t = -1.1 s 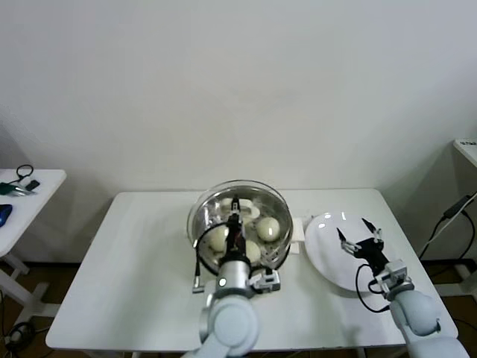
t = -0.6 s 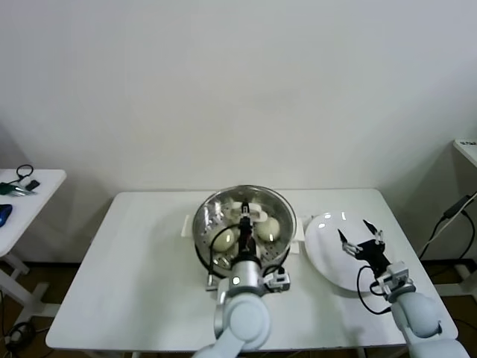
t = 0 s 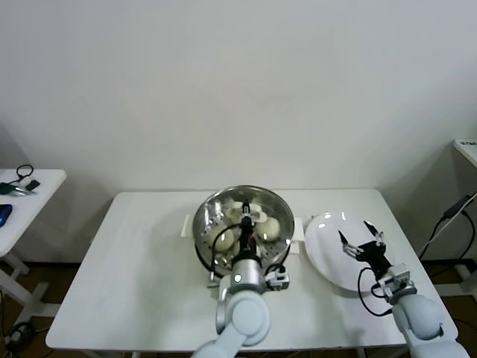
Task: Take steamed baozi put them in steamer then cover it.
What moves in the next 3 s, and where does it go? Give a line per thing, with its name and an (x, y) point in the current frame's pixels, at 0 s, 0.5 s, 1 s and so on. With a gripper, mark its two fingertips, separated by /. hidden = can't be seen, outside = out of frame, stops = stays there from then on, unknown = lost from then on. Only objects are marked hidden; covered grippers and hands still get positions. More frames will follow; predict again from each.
robot's left gripper: (245, 212)/(245, 214) (243, 214)/(243, 216) (243, 215)/(243, 217) (240, 211)/(242, 223) (228, 209)/(233, 231) (202, 210)/(215, 232) (142, 215)/(172, 231)

